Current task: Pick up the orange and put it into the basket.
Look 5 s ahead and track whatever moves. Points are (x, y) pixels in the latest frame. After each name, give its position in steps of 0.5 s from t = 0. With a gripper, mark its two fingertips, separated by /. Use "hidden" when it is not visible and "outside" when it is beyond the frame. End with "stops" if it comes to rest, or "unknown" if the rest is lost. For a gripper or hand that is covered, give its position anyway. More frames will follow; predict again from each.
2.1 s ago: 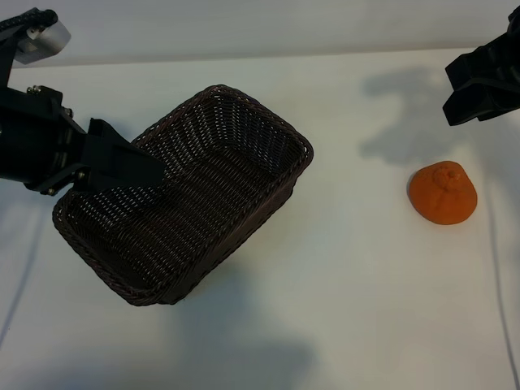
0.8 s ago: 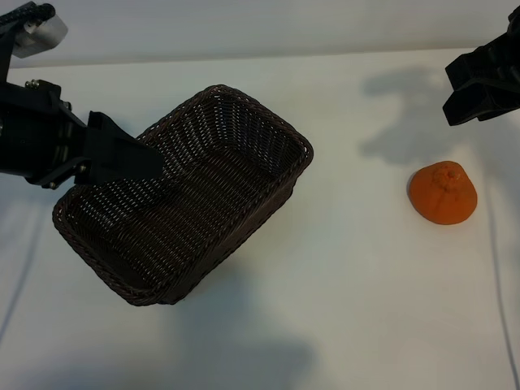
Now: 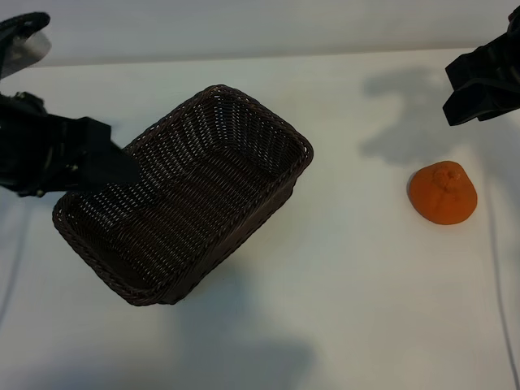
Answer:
dark brown wicker basket: (183, 195) (183, 195) (183, 195) (183, 195) (183, 195) (183, 195) (183, 195) (183, 195) (183, 195) (189, 193) (210, 195)
robot's left gripper: (103, 179)/(138, 172) outside/(17, 184) outside outside/(17, 227) (7, 245)/(43, 217) (43, 253)/(76, 225) (56, 253)/(88, 226) (66, 250)/(96, 224) (76, 255)/(106, 228) (95, 251)/(117, 231) (105, 254)/(113, 248)

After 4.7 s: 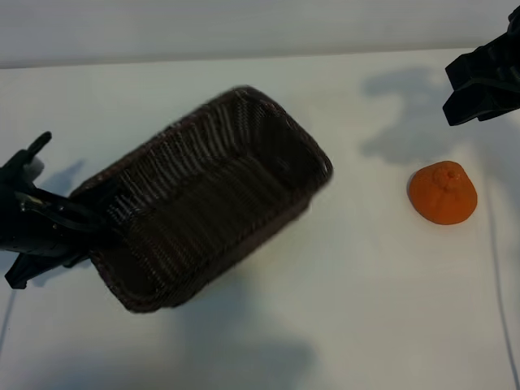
dark brown wicker basket: (201, 198) (215, 193) (200, 172) (186, 168) (200, 163) (205, 158) (221, 162) (239, 161) (251, 154) (255, 155) (257, 160)
robot's left gripper: (103, 248)/(111, 241) (107, 247)/(116, 241) (86, 170)/(96, 165) (63, 167)/(74, 163) (82, 161)/(92, 157) (86, 152)/(96, 149) (96, 157)/(105, 154) (137, 162)/(146, 159) (144, 138)/(154, 135) (156, 143)/(165, 141) (157, 145)/(166, 143)

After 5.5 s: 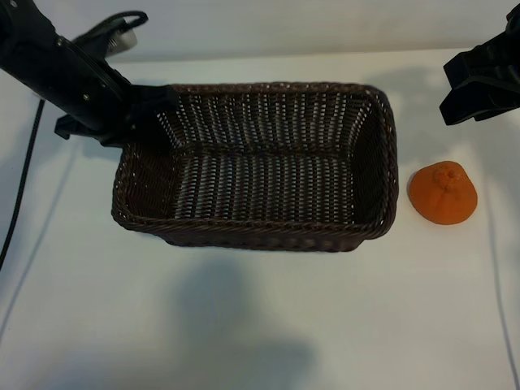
dark brown wicker basket: (259, 165) (275, 180) (287, 175) (293, 178) stops
robot's left gripper: (159, 149)/(168, 147) (179, 163)/(188, 161) (195, 167)/(203, 166) (200, 169)/(208, 167) (200, 169)/(208, 167) (194, 172)/(218, 165) (193, 176)/(219, 169) (189, 179)/(215, 171) (173, 175)/(201, 169) (167, 182)/(195, 177) (157, 180)/(185, 176)

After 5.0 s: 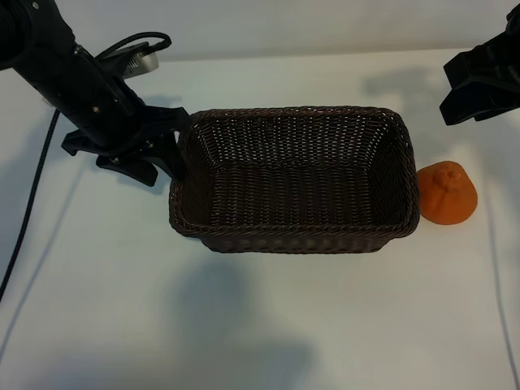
robot's left gripper: (157, 180)/(185, 176) (135, 173)/(166, 171) (119, 141)/(150, 142) (105, 136)/(134, 135) (113, 141)/(143, 137) (118, 177)/(147, 170) (127, 174)/(155, 168) stops
robot's right gripper: (447, 115)/(472, 112) (447, 115)/(472, 112) (447, 115)/(472, 112) (447, 115)/(472, 112) (447, 115)/(472, 112) (447, 115)/(472, 112) (447, 115)/(472, 112) (448, 115)/(473, 112) (456, 119)/(482, 111) (459, 125)/(491, 115) (480, 116)/(513, 104)

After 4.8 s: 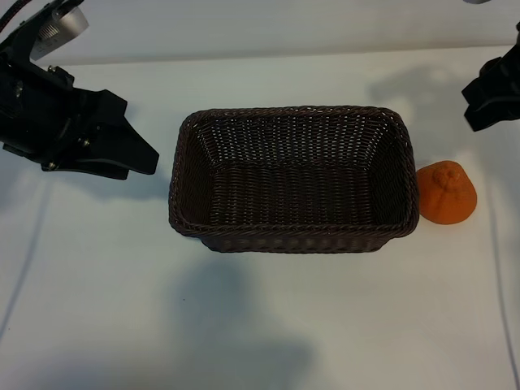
orange with a knobby top: (443, 193) (443, 193) (443, 193) (443, 193) (443, 193) (444, 193) (446, 194) (456, 184) (480, 152) (475, 138) (414, 145)
robot's right gripper: (473, 122)/(506, 110) (473, 127)/(507, 117) (469, 136)/(503, 127) (455, 152)/(487, 144) (447, 167)/(478, 160) (440, 181)/(470, 175) (445, 193)/(461, 189) (464, 183)/(470, 181) (491, 144)/(498, 142) (502, 128)/(509, 126) (463, 130)/(469, 128)

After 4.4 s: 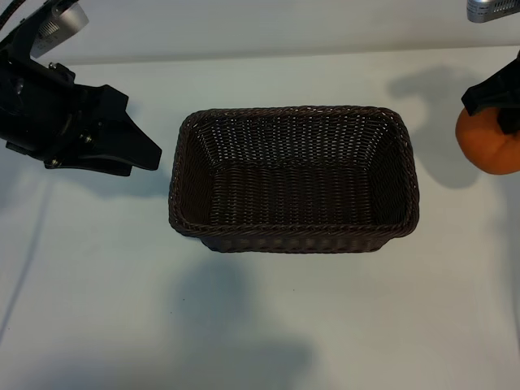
orange with a knobby top: (492, 136) (431, 143) (370, 150) (310, 157) (306, 134) (310, 175) (311, 187) (312, 195) stops
robot's right gripper: (506, 127)/(514, 125) (478, 129)/(485, 128) (381, 127)/(387, 125) (309, 150)/(314, 146) (313, 129)/(318, 126) (310, 166)/(315, 162) (313, 180)/(317, 177) (298, 189)/(324, 171) (301, 186)/(330, 165) (313, 159)/(345, 136) (332, 166)/(364, 142)

